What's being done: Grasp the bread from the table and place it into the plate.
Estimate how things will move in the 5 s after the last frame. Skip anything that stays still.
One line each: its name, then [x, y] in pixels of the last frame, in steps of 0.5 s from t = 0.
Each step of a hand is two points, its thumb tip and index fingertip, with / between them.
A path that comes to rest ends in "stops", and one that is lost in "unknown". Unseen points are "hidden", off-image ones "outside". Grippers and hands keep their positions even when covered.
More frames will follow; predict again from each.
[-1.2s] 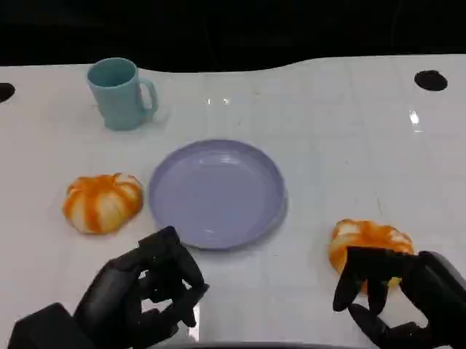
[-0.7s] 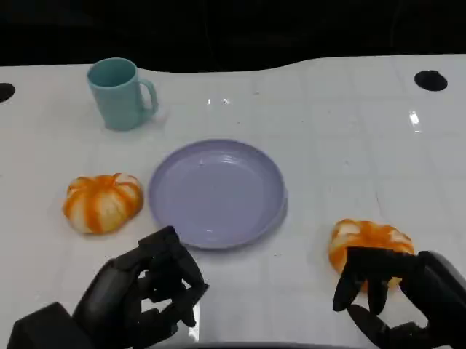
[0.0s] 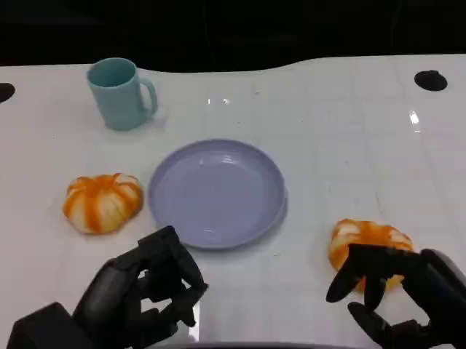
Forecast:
orange striped bread roll: [371, 255] [371, 255] [371, 255] [371, 255] [371, 255] [369, 255] [365, 251] [359, 240] [352, 219] [341, 183] [315, 163]
left robot hand: [207, 285]/[200, 285] [207, 285]/[200, 284] [209, 288]/[202, 287] [215, 290]/[208, 289] [216, 292]/[209, 292] [216, 293]/[209, 292] [216, 293]/[209, 293] [217, 294]/[210, 294] [218, 293]/[211, 293] stops
right robot hand: [350, 305]/[330, 299] [356, 296]/[327, 248] [387, 307]/[340, 224] [396, 302]/[347, 225] [376, 292]/[339, 226] [359, 279]/[335, 224] [348, 264]/[334, 222] [340, 247]/[328, 210] [332, 229]/[323, 194] [323, 205]/[317, 169] [301, 192]/[292, 154]

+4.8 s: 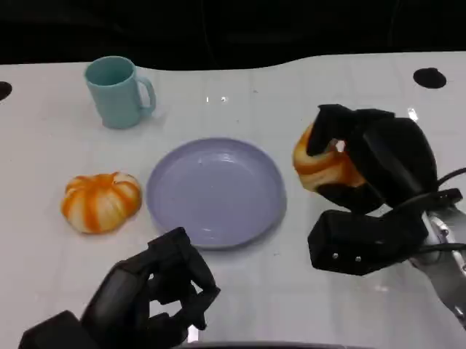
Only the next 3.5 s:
orange striped bread roll: [333, 159] [287, 169] [246, 179] [230, 190] [213, 202] [206, 207] stops
left robot hand: [219, 289]/[212, 289] [224, 297]/[218, 296] [229, 303]/[222, 303] [230, 304]/[223, 303] [230, 304]/[224, 304] [231, 304]/[224, 303] [230, 302]/[224, 302] [218, 295]/[212, 294]
right robot hand: [318, 189]/[312, 152] [275, 197]/[263, 157] [243, 206]/[227, 162] [255, 217]/[236, 168] [268, 229]/[245, 174] [300, 252]/[278, 218] [347, 284]/[328, 287] [349, 295]/[331, 297]

